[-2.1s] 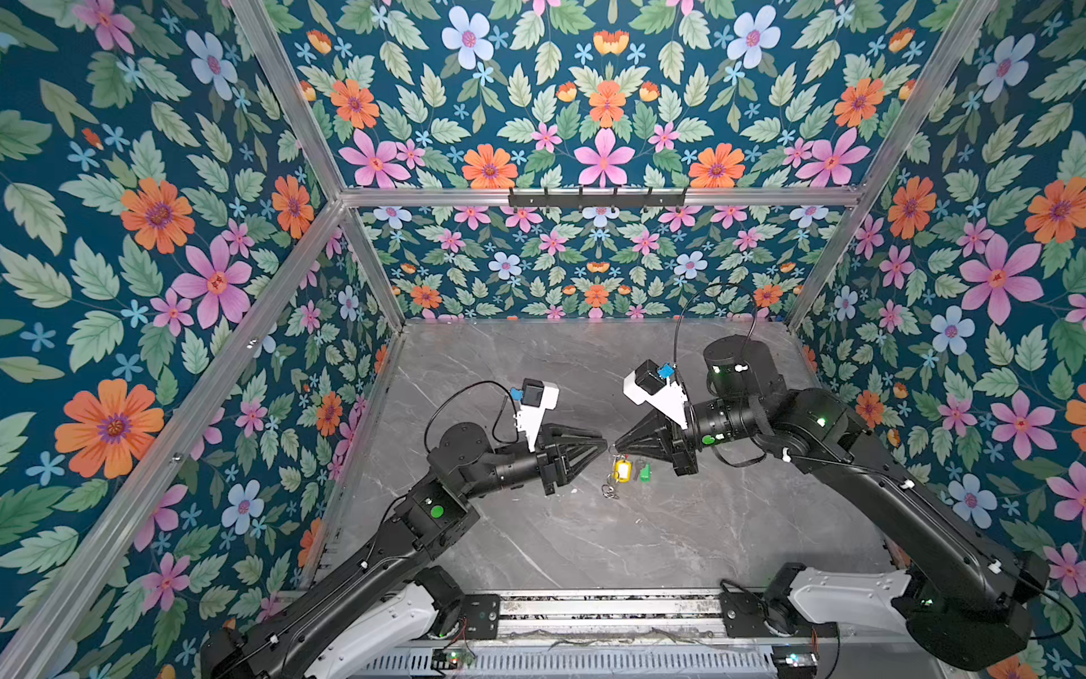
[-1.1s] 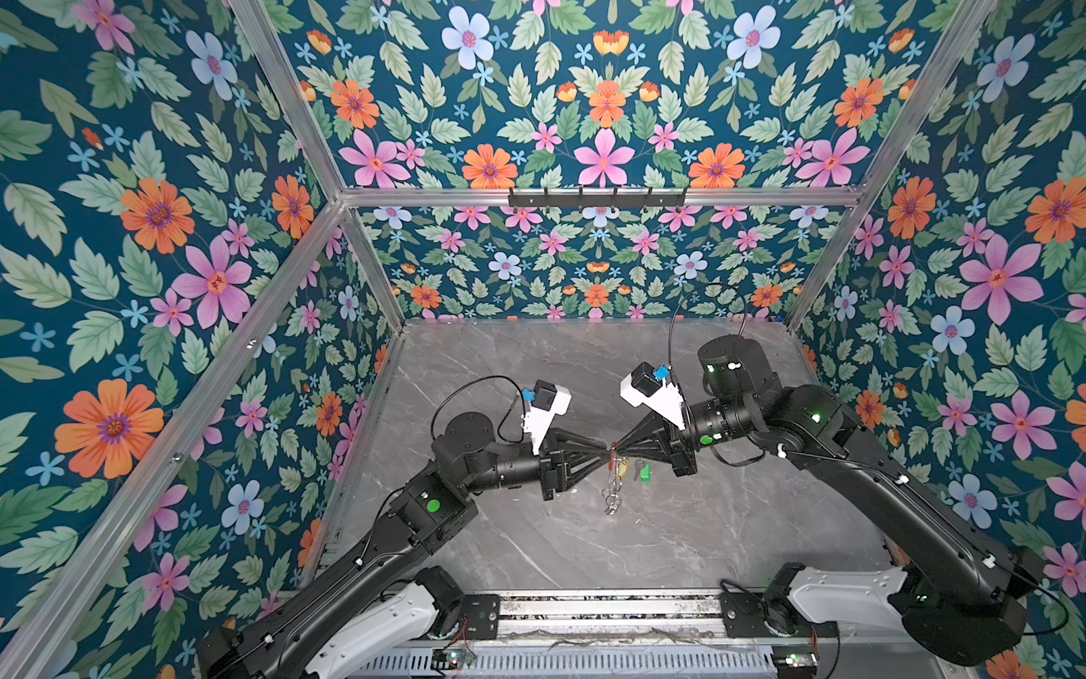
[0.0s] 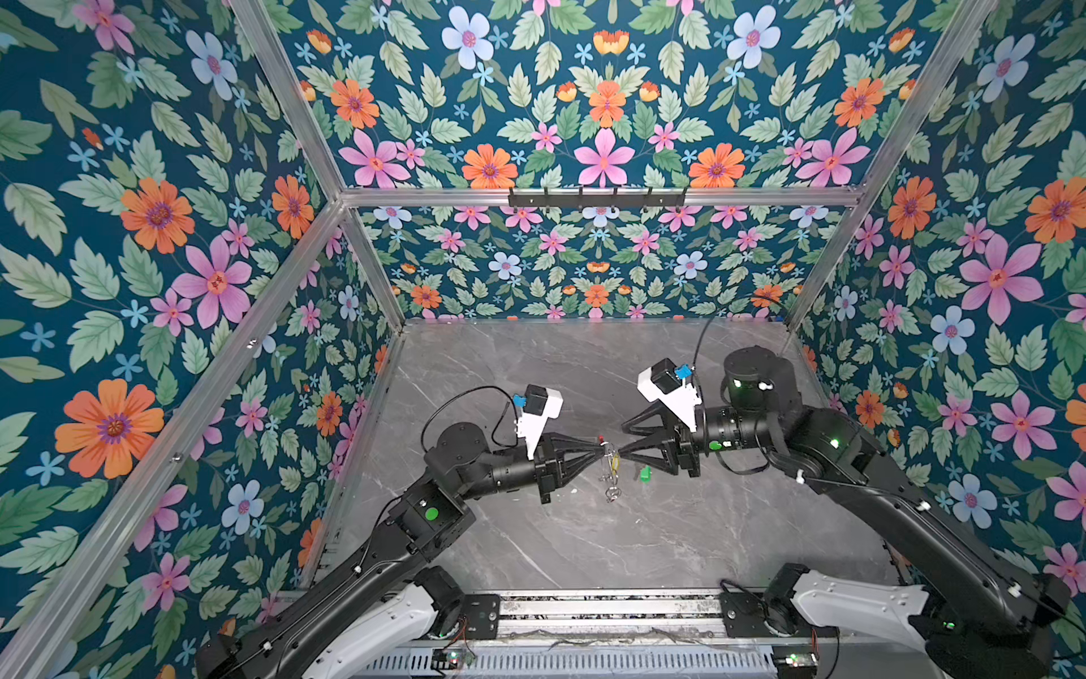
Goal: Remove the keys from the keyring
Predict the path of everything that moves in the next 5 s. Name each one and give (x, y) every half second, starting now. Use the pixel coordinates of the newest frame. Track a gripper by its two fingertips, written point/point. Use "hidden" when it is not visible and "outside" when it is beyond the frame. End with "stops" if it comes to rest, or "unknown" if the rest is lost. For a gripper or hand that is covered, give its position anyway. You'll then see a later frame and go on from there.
metal keyring with red clasp: (611, 467) (604, 457) (608, 467) (601, 463) (599, 462) (599, 460) (598, 463) (600, 469) (601, 463) (592, 461) (585, 455)
robot's left gripper: (605, 450)/(605, 450) (598, 438)/(598, 439) (603, 445)/(603, 445) (601, 443)/(601, 443) (600, 443)/(600, 443) (601, 442)/(601, 442) (601, 442)/(601, 442) (598, 448)/(598, 448) (595, 449)/(595, 449) (584, 438)/(585, 439) (581, 433)/(581, 433)
robot's right gripper: (620, 452)/(623, 430) (613, 454)/(619, 428) (609, 459)/(613, 433) (611, 456)/(611, 454) (609, 457)/(609, 455) (607, 459)/(607, 452) (608, 456)/(608, 455) (608, 447)/(608, 446) (604, 445)/(604, 444) (600, 452)/(600, 451) (592, 455)/(592, 454)

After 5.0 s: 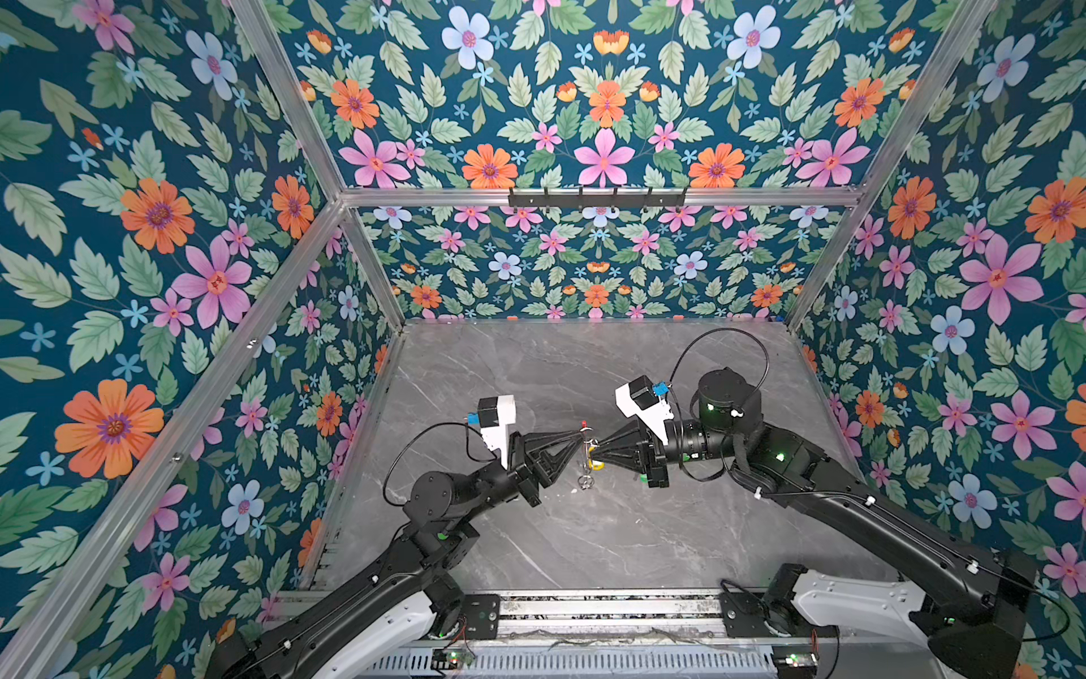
robot's right gripper: (592, 455)/(592, 454) (590, 456)/(590, 455) (592, 457)/(592, 451) (613, 438)/(612, 416) (601, 430)/(598, 415) (593, 439)/(591, 428) (592, 434)/(592, 423) (590, 427)/(590, 426) (595, 425)/(595, 425) stops

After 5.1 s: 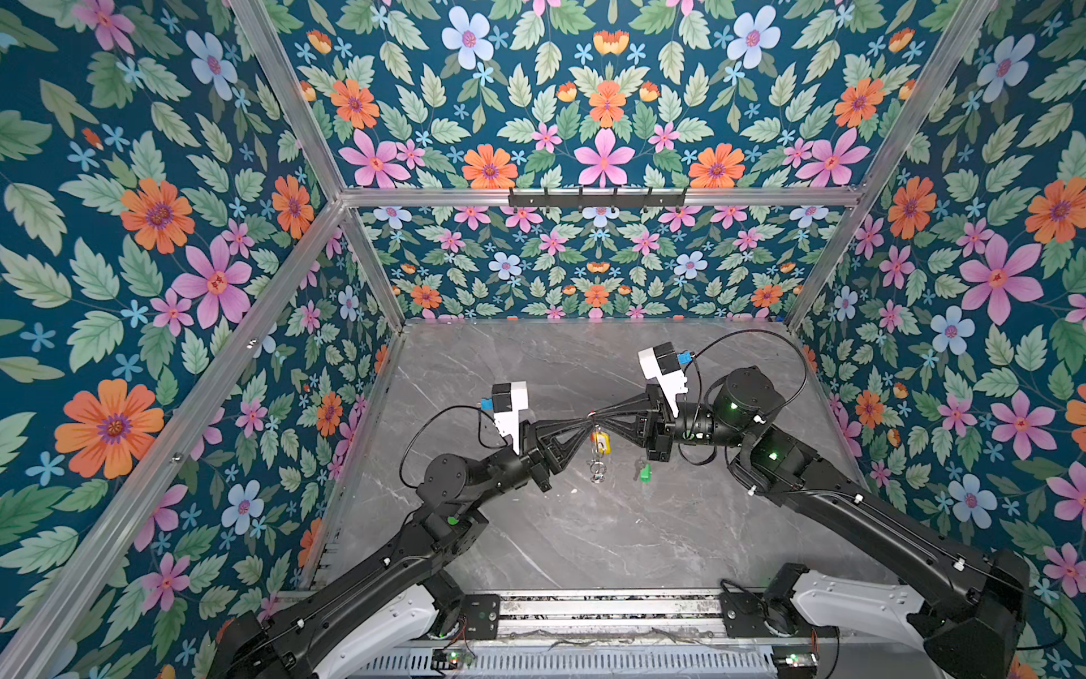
metal keyring with red clasp: (596, 446) (593, 445) (589, 444) (589, 442) (590, 448) (595, 454) (597, 456) (598, 458) (600, 459) (607, 461) (614, 467)
robot's left gripper: (593, 422)/(593, 423) (587, 421)/(587, 422) (587, 421)/(587, 421) (588, 422)/(588, 422) (587, 423)/(587, 423) (590, 429)/(590, 429) (590, 432)/(590, 432) (590, 435)/(590, 435) (596, 439)/(596, 439) (603, 444)/(603, 444) (612, 450)/(612, 450)
robot's right gripper: (595, 417)/(595, 416) (605, 437)/(608, 420) (597, 455)/(599, 441) (590, 450)/(592, 437) (594, 445)/(594, 444) (602, 456)/(602, 455) (610, 451)/(610, 450) (613, 443)/(613, 441) (616, 439)/(617, 438) (621, 439)/(621, 438) (626, 440)/(627, 439)

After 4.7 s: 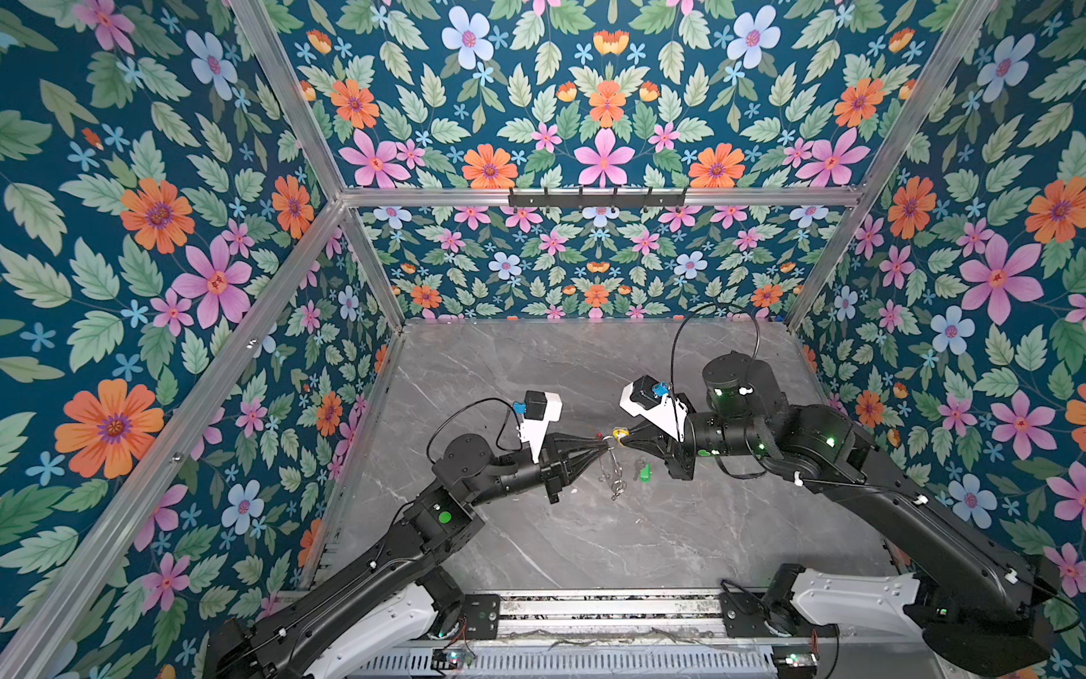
key with yellow tag: (619, 433) (621, 436) (622, 439) (622, 441) (615, 441) (607, 444) (595, 438) (580, 424) stops
robot's left gripper: (607, 447)/(607, 447) (615, 452)/(615, 452) (620, 457)/(620, 457) (623, 460)/(623, 460) (623, 462)/(623, 462) (618, 461)/(618, 462) (600, 444)/(600, 444) (591, 436)/(591, 436) stops
robot's right gripper: (624, 440)/(624, 439) (628, 440)/(628, 439) (627, 440)/(627, 438) (625, 445)/(625, 444) (620, 446)/(621, 431) (609, 447)/(610, 425) (602, 428)/(610, 403) (606, 426)/(610, 408) (596, 426)/(597, 416) (593, 428)/(593, 422) (599, 427)/(599, 426)

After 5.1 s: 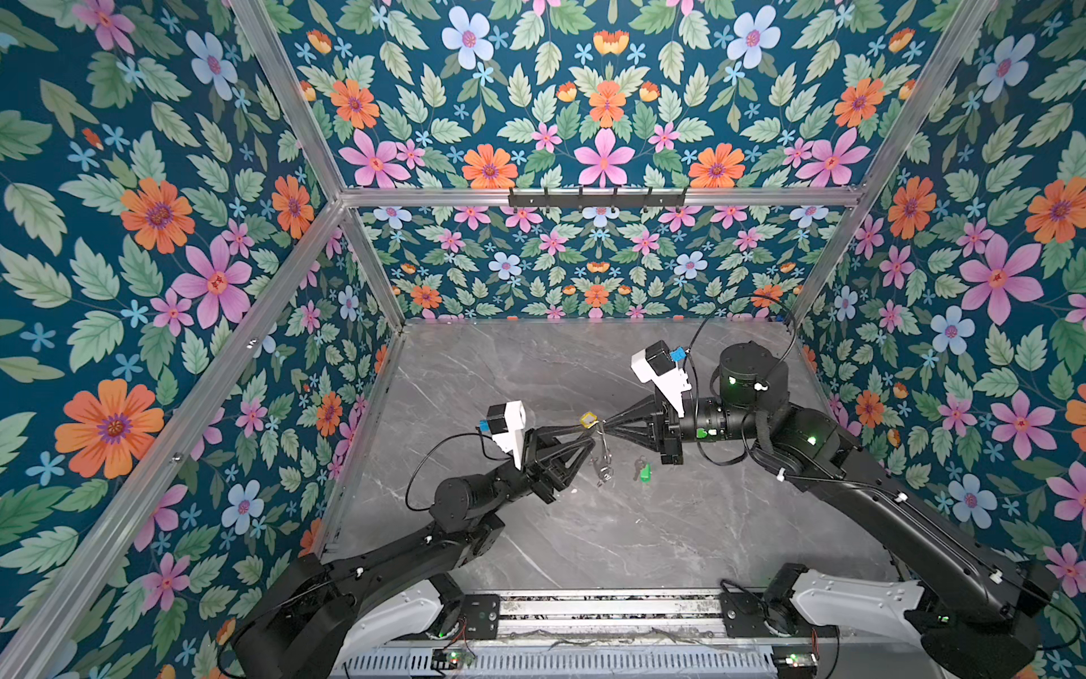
metal keyring with red clasp: (601, 452) (618, 455) (635, 462) (630, 470) (630, 471) (629, 476) (629, 479) (628, 481) (629, 476) (631, 470) (630, 466)
key with yellow tag: (589, 421) (619, 450) (626, 457) (627, 473) (628, 470) (629, 477) (629, 477) (627, 477) stops
robot's left gripper: (590, 427)/(591, 439) (580, 414)/(591, 437) (603, 430)/(621, 452) (610, 444)/(625, 470) (619, 452)/(626, 475) (623, 462)/(625, 468) (624, 463)/(624, 463) (621, 456)/(625, 471) (635, 463)/(635, 463) (628, 457)/(628, 458) (629, 448)/(630, 449)
robot's right gripper: (605, 427)/(605, 426) (628, 444)/(628, 443) (634, 449)/(634, 449) (637, 452)/(637, 451) (635, 457)/(635, 456) (635, 455)/(635, 454) (634, 453)/(634, 452) (633, 452)/(633, 451) (633, 451)/(633, 450) (645, 455)/(646, 436) (643, 446)/(647, 430)

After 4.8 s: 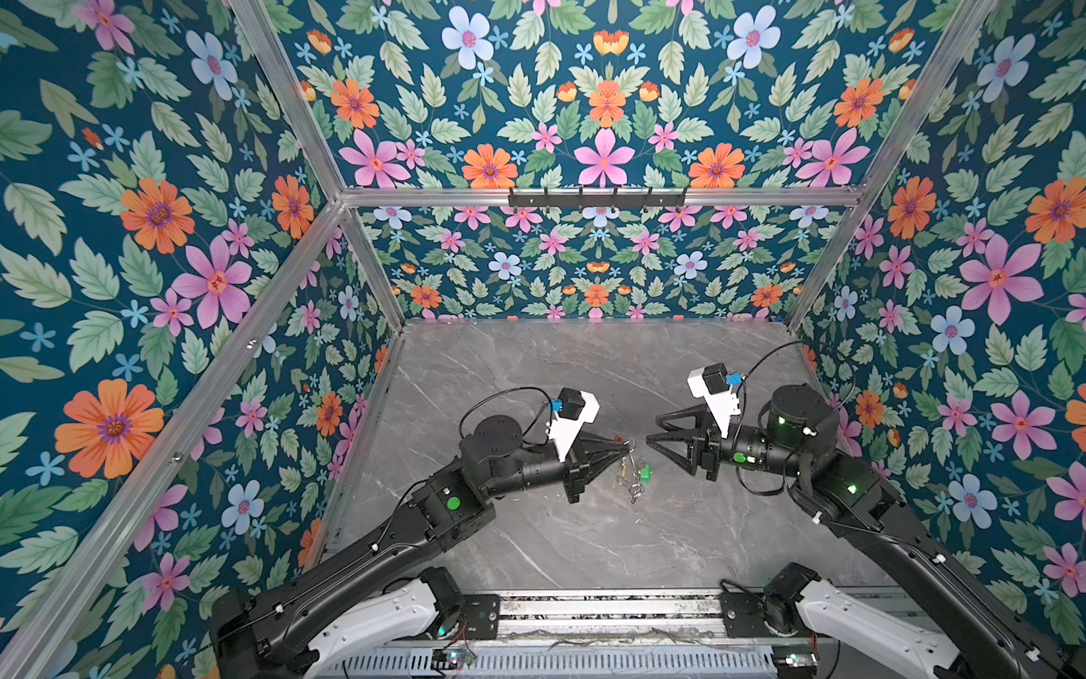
robot's left gripper: (629, 449)/(629, 449) (626, 457)/(627, 457) (627, 461)/(627, 462) (628, 462)/(628, 463) (611, 449)/(620, 463) (610, 451)/(620, 470) (619, 455)/(625, 469) stops
robot's right gripper: (648, 439)/(656, 422) (636, 462)/(634, 449) (632, 458)/(630, 453) (630, 458)/(629, 457) (631, 457)/(630, 456) (633, 452)/(632, 452) (632, 450)/(632, 449) stops

